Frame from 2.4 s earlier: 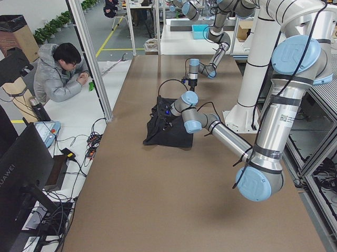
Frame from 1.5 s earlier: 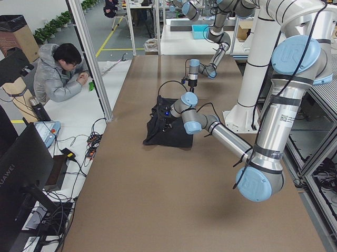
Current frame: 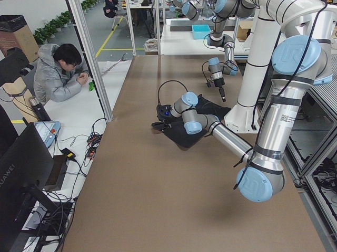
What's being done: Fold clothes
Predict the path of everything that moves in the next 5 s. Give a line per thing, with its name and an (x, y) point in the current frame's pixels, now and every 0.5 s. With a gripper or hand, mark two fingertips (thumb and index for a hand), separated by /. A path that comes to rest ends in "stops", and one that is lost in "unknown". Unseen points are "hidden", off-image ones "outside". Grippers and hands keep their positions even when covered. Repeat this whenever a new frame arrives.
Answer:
black shirt: (191, 121) (191, 121) (191, 121) (191, 121) (191, 121) (190, 120) (190, 120) (190, 119) (185, 119) (179, 119) (177, 119)
left gripper: (163, 131)/(171, 128) (174, 135)/(181, 131) (184, 139)/(191, 135) (186, 143)/(191, 140) (187, 147)/(192, 146) (188, 147)/(192, 146) (187, 143)/(190, 143) (186, 139)/(189, 139) (171, 133)/(174, 133) (154, 127)/(157, 128) (152, 129)/(156, 130)
right gripper: (224, 102)/(225, 100) (209, 97)/(210, 96) (195, 93)/(196, 91) (193, 92)/(194, 90) (191, 91)/(193, 90) (190, 90)/(192, 89) (190, 91)/(191, 90) (190, 91)/(191, 90) (190, 91)/(192, 90) (191, 91)/(192, 90) (188, 93)/(189, 92)

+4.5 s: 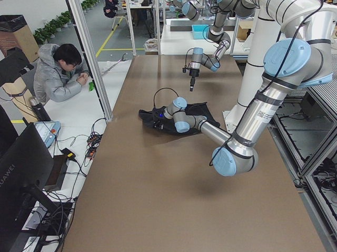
left gripper: (154, 127)/(157, 128) (152, 129)/(156, 130) (151, 132)/(154, 133) (149, 134)/(153, 135) (149, 135)/(155, 136) stops
right gripper: (191, 91)/(192, 90) (188, 93)/(189, 92) (185, 94)/(187, 93) (182, 96)/(184, 95) (180, 99)/(181, 98) (177, 103)/(178, 102) (174, 105)/(176, 105) (169, 101)/(171, 100) (165, 98)/(167, 97) (160, 101)/(162, 100) (156, 104)/(158, 103)

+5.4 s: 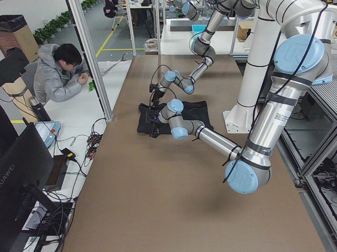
right gripper: (152, 107)/(154, 106) (151, 107)/(153, 107) (151, 102)/(152, 102) (151, 99)/(153, 98) (157, 103)/(159, 102) (161, 105)/(163, 104) (163, 105)/(165, 104) (163, 99)/(165, 99) (165, 97)/(167, 96) (171, 101)/(172, 101) (175, 103)/(176, 103)

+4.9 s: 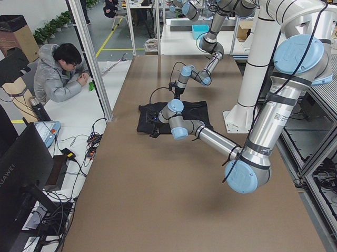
right gripper: (175, 104)/(176, 104) (175, 101)/(176, 100) (174, 98)/(176, 97) (181, 101)/(182, 100) (185, 102)/(186, 101) (188, 102)/(190, 101) (189, 102)/(191, 102) (188, 103)/(190, 102) (187, 105)/(189, 103) stops

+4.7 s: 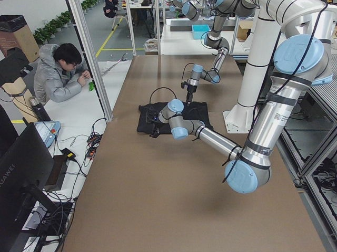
left gripper: (150, 136)/(157, 136) (150, 136)/(157, 136) (150, 136)/(157, 136) (150, 136)/(157, 136) (150, 138)/(157, 138) (150, 138)/(157, 138) (150, 139)/(157, 139) (150, 138)/(158, 138) (167, 132)/(174, 131) (187, 127)/(194, 124) (196, 130)/(202, 128)
right gripper: (187, 107)/(189, 106) (191, 106)/(193, 105) (195, 105)/(197, 104) (198, 105)/(200, 104) (200, 108)/(201, 107) stops

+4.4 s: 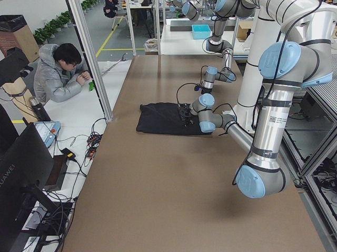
black shirt: (174, 119) (174, 119) (174, 119) (174, 119) (174, 119) (175, 119) (178, 117) (181, 115) (183, 114) (180, 114) (178, 114)
left gripper: (185, 126)/(192, 123) (194, 129)/(200, 127) (203, 132)/(209, 131) (212, 135)/(217, 134) (212, 134)/(215, 133) (212, 130)/(214, 130) (213, 123)/(216, 123) (215, 116)/(217, 116) (214, 109)/(216, 110) (205, 107)/(207, 108) (196, 106)/(198, 107)
right gripper: (201, 110)/(203, 109) (201, 109)/(203, 108) (201, 109)/(202, 108) (201, 108)/(202, 108) (201, 108)/(202, 108) (201, 107)/(203, 106) (204, 101)/(206, 101) (208, 95)/(209, 95) (209, 91)/(210, 90) (202, 89)/(203, 89) (194, 89)/(196, 88)
hand on the left: (82, 76)/(85, 78) (82, 76)/(85, 78) (82, 76)/(85, 78) (83, 76)/(85, 78) (84, 78)/(88, 80) (86, 79)/(90, 81) stops

